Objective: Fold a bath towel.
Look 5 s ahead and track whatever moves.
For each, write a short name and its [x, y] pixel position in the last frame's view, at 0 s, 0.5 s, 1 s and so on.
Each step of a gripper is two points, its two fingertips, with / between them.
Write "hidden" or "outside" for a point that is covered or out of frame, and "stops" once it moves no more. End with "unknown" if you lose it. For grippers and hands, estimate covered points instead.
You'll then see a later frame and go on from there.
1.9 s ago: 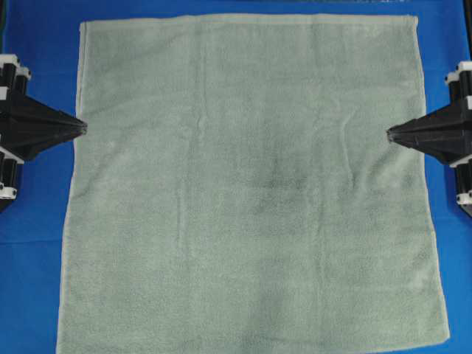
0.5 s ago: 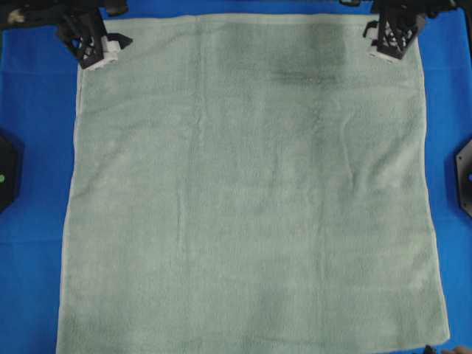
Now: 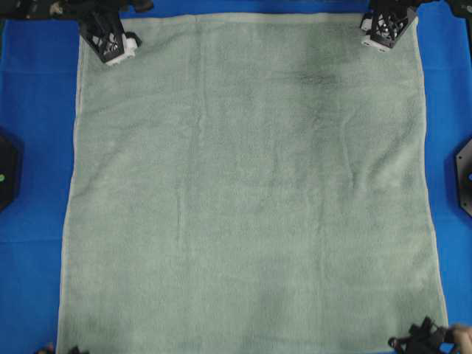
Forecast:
pale green bath towel: [251, 187] [251, 187] [251, 189] [251, 189] [251, 212] [251, 223] [251, 238] [251, 253] [251, 263] stops
robot's left gripper: [128, 8]/[143, 49] [134, 41]/[136, 47] [125, 38]/[126, 44] [105, 25]/[107, 32] [109, 122]/[109, 129] [109, 152]/[109, 159] [117, 221]/[117, 229] [125, 318]/[124, 327] [117, 353]/outside [125, 338]/outside [112, 260]/[108, 309]
robot's right gripper: [360, 28]/outside [366, 25]/[371, 11] [367, 32]/[373, 18] [383, 26]/[390, 11] [380, 116]/[385, 101] [381, 158]/[385, 143] [389, 245]/[390, 228] [403, 319]/[402, 302] [413, 352]/[412, 334] outside/[411, 331] [404, 286]/[411, 238]

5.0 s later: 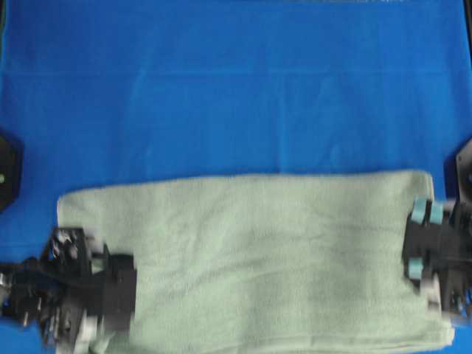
pale green bath towel: [251, 263] [251, 263] [251, 263] [252, 262] [253, 248] [260, 205] [290, 197] [317, 208] [305, 209] [258, 194] [247, 184]
robot's left gripper: [111, 254]/[108, 303] [94, 191]/[100, 233] [98, 191]/[104, 227] [99, 200]/[105, 222] [71, 200]/[74, 213] [96, 274]/[96, 290] outside outside [154, 310]/[156, 326] [81, 222]/[87, 232] [77, 205]/[88, 229]
robot's right gripper: [403, 278]/[411, 230] [402, 202]/[417, 161] [388, 194]/[401, 160] [387, 188]/[393, 170] [413, 171]/[421, 149] [418, 87]/[434, 63] [381, 6]/outside [468, 27]/outside [433, 40]/[457, 21] [342, 25]/[357, 8] [311, 27]/outside

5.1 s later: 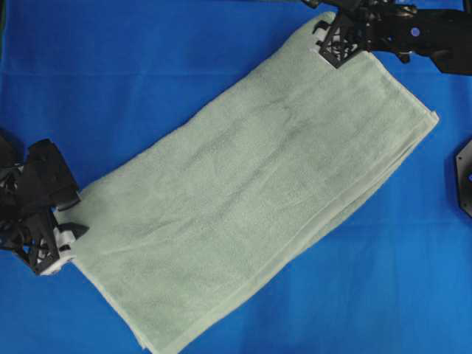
pale green bath towel: [247, 184] [246, 184] [246, 184] [244, 185] [226, 197] [207, 209] [199, 215] stops
robot's left gripper: [74, 200]/[89, 232] [61, 173]/[73, 221] [62, 171]/[73, 219] [64, 173]/[75, 222] [65, 174]/[76, 223] [67, 175]/[77, 224] [70, 180]/[79, 229] [77, 187]/[82, 237] [91, 213]/[79, 266] [92, 276]/[56, 322] [134, 279]/[104, 315]
robot's right gripper: [314, 27]/outside [377, 84]/[407, 51] [371, 91]/[399, 60] [370, 93]/[395, 67] [377, 91]/[390, 77] [301, 156]/[312, 139] [237, 221]/[245, 202] [225, 211]/[235, 193] [213, 235]/[231, 192] [228, 222]/[243, 177] [233, 217]/[249, 172]

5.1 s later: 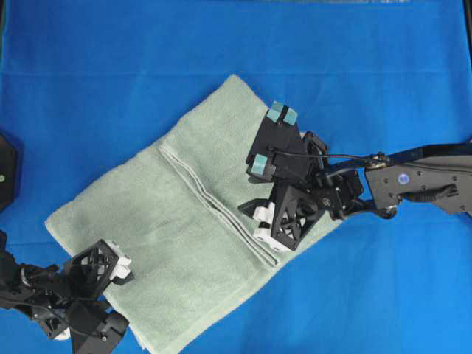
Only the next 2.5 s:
pale green bath towel: [197, 216] [198, 215] [217, 198] [248, 173] [252, 175] [255, 180]
robot's left gripper: [135, 274]/[106, 309] [125, 279]/[119, 286] [144, 230]/[137, 235] [282, 139]/[274, 143] [311, 145]/[290, 161] [318, 104]/[310, 151]
robot's right gripper: [234, 216]/[250, 172] [248, 215]/[264, 171] [285, 204]/[301, 161] [358, 176]/[378, 136] [367, 168]/[387, 127] [368, 166]/[388, 125]

